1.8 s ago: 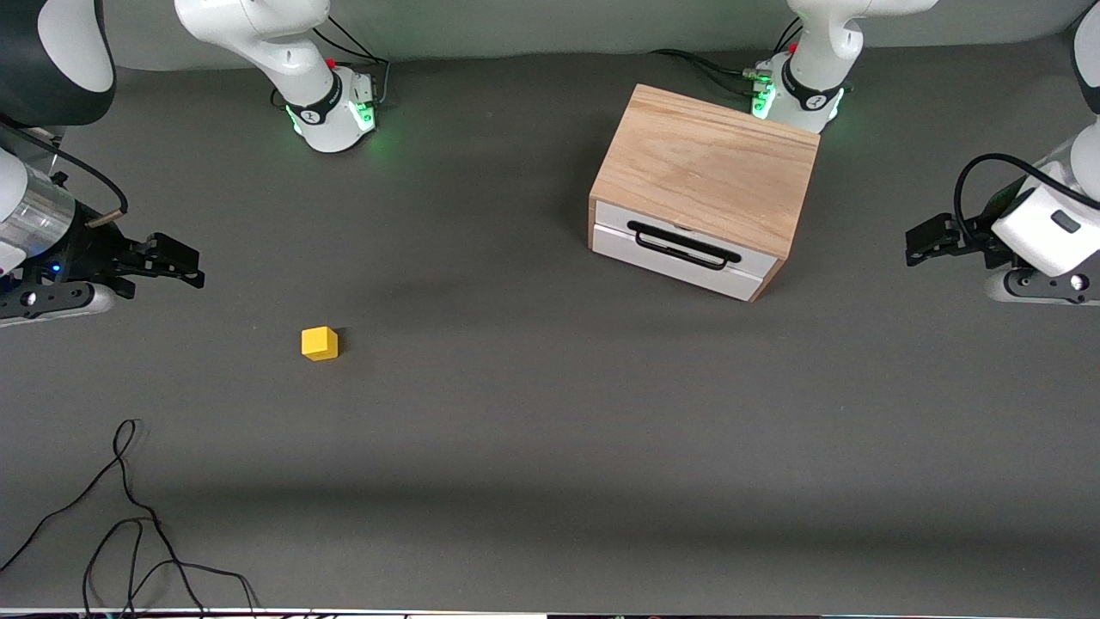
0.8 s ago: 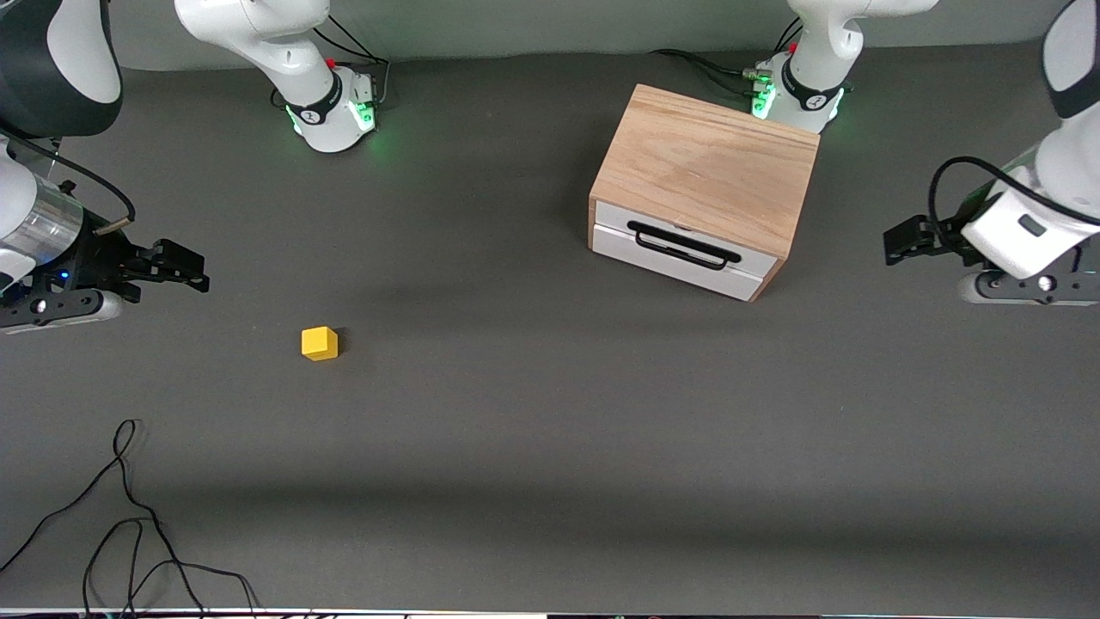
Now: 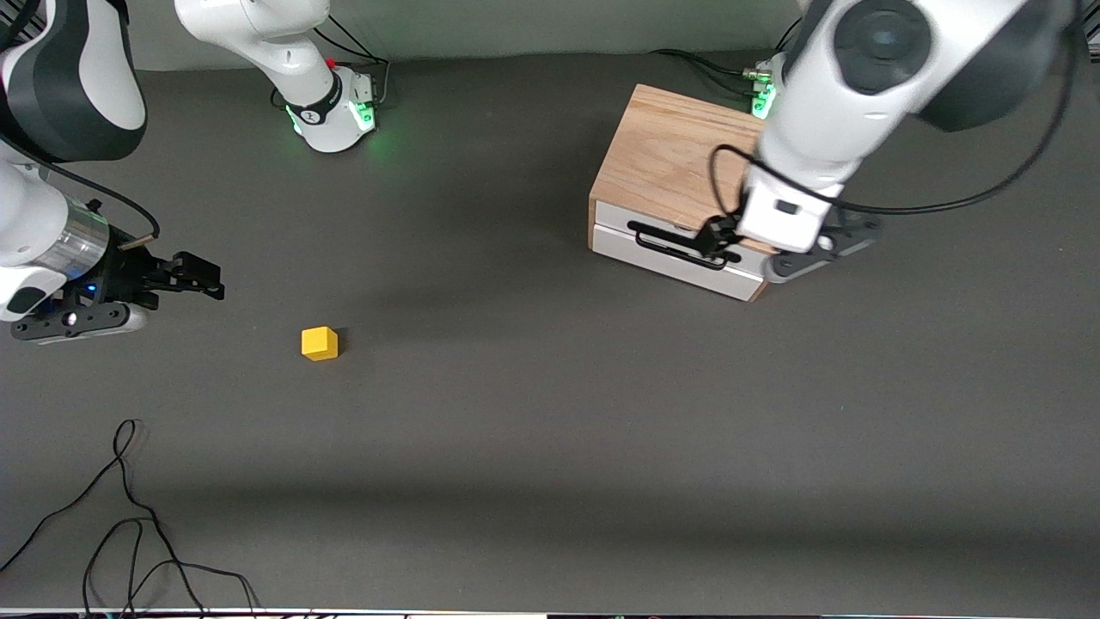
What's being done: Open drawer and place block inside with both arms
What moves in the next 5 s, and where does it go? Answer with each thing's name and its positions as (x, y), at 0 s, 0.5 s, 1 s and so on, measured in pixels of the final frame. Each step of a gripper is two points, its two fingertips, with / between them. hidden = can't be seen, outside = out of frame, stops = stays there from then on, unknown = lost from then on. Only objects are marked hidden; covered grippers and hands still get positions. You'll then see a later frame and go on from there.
robot's left gripper: (713, 254)/(771, 228) (666, 254)/(703, 207) (666, 247)/(695, 196) (661, 259)/(688, 209) (661, 271)/(685, 224) (659, 277)/(683, 231) (660, 282)/(680, 236) (659, 286)/(678, 241) (658, 292)/(677, 247) (657, 297)/(675, 253) (647, 317)/(665, 273)
robot's right gripper: (160, 302)/(220, 294) (173, 311)/(232, 302) (187, 317)/(243, 308) (194, 320)/(249, 310) (206, 323)/(259, 314) (219, 325)/(271, 316) (222, 327)/(274, 317) (227, 333)/(279, 323) (234, 335)/(285, 326) (225, 334)/(276, 326) (175, 319)/(230, 312)

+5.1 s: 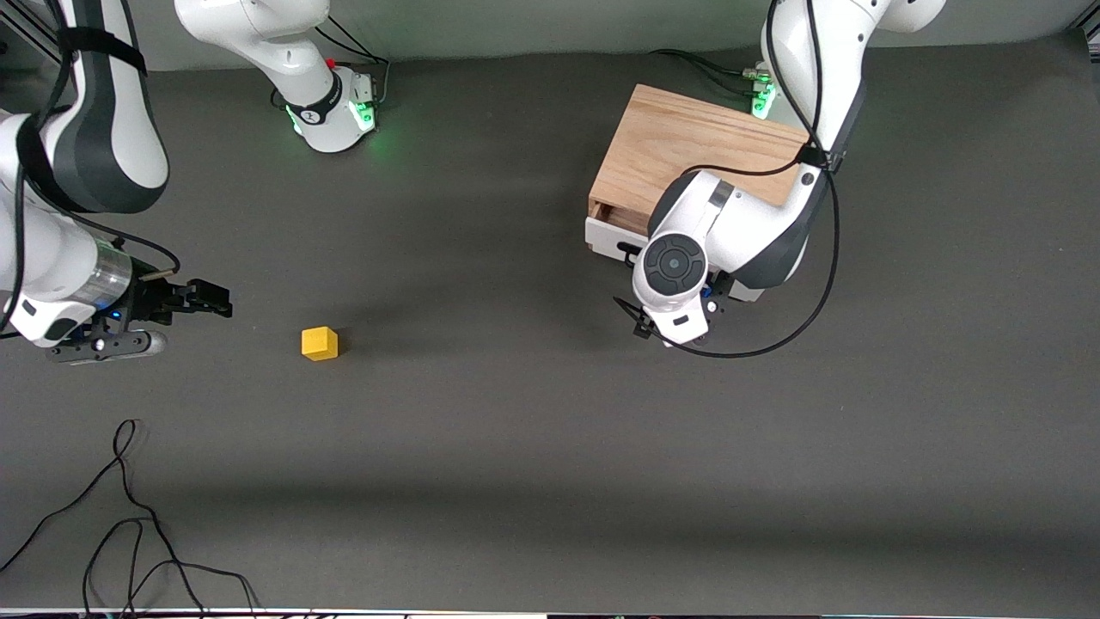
white-fronted wooden drawer: (693, 217) (686, 233) (679, 250) (674, 263) (669, 272) (665, 281) stops
robot's left gripper: (646, 319)/(664, 275) (639, 334)/(658, 290) (634, 349)/(653, 304) (624, 374)/(643, 329) (617, 388)/(636, 342) (613, 408)/(633, 362) (700, 407)/(730, 355) (820, 345)/(874, 309) (896, 291)/(960, 272) (911, 271)/(978, 259) (914, 275)/(984, 273)
robot's right gripper: (172, 318)/(228, 311) (191, 331)/(245, 323) (200, 338)/(254, 330) (215, 342)/(267, 334) (223, 341)/(274, 333) (239, 344)/(290, 334) (267, 344)/(313, 335) (294, 346)/(336, 340) (308, 347)/(334, 343) (298, 351)/(324, 346) (320, 334)/(352, 327)

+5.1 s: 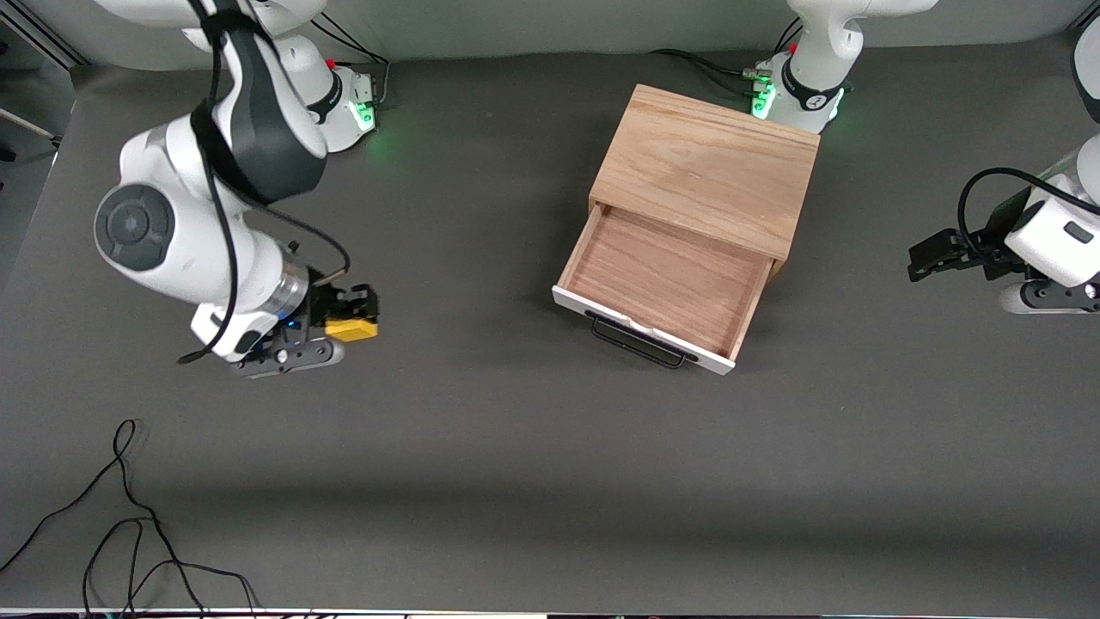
yellow block: (351, 323) (484, 274) (626, 248) (646, 268) (642, 275) stops
robot's right gripper: (337, 324)/(369, 319) (476, 269)/(510, 272) (616, 242)/(646, 252) (636, 259)/(663, 270) (631, 268)/(657, 279) (632, 268)/(658, 279) (628, 262)/(672, 279) (613, 254)/(664, 270) (477, 279)/(538, 289) (247, 285)/(307, 287) (163, 267)/(224, 267)

